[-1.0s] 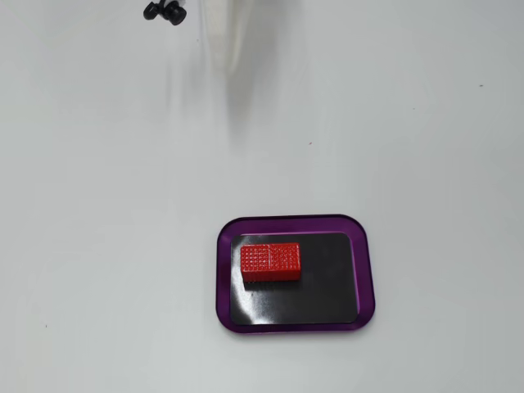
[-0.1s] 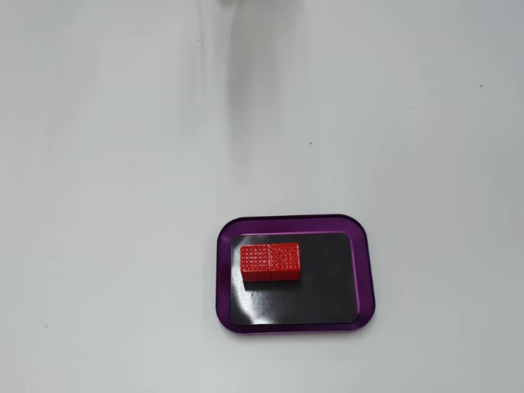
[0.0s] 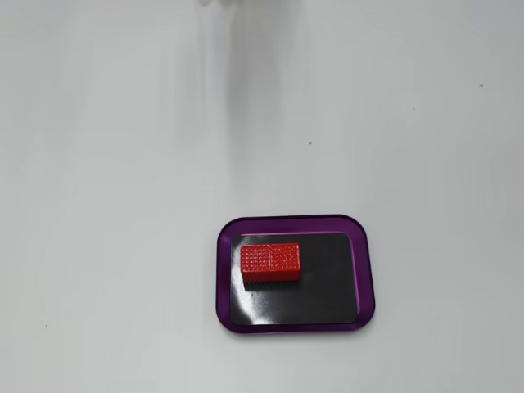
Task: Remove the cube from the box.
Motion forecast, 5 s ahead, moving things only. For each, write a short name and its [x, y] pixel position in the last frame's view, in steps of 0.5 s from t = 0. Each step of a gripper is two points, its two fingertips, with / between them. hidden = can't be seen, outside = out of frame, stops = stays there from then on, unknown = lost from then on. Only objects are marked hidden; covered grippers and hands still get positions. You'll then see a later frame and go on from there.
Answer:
red studded block: [271, 262] [271, 262] [271, 262] [271, 262] [271, 235] [271, 168] [273, 115] [284, 118] [300, 120] [308, 145] [313, 189]
white robot gripper: [205, 3]/[226, 2] [275, 138]/[276, 129] [306, 255]/[302, 221] [259, 285]/[261, 245] [256, 264]/[258, 227] [252, 195]/[254, 166] [252, 140]/[255, 116] [270, 138]/[270, 117] [290, 138]/[289, 120] [299, 140]/[298, 129] [299, 118]/[301, 136]

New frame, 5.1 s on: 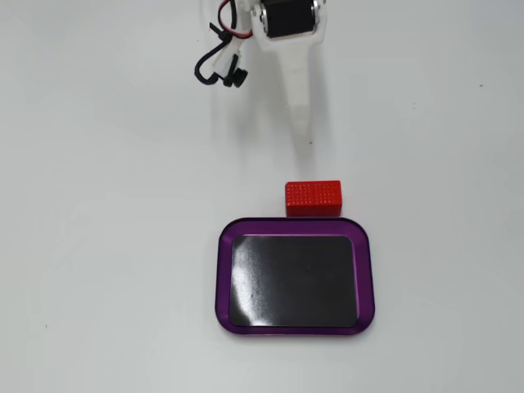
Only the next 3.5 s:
white robot gripper: [299, 112]/[301, 138] outside [225, 51]/[240, 66] [232, 57]/[241, 67] stops

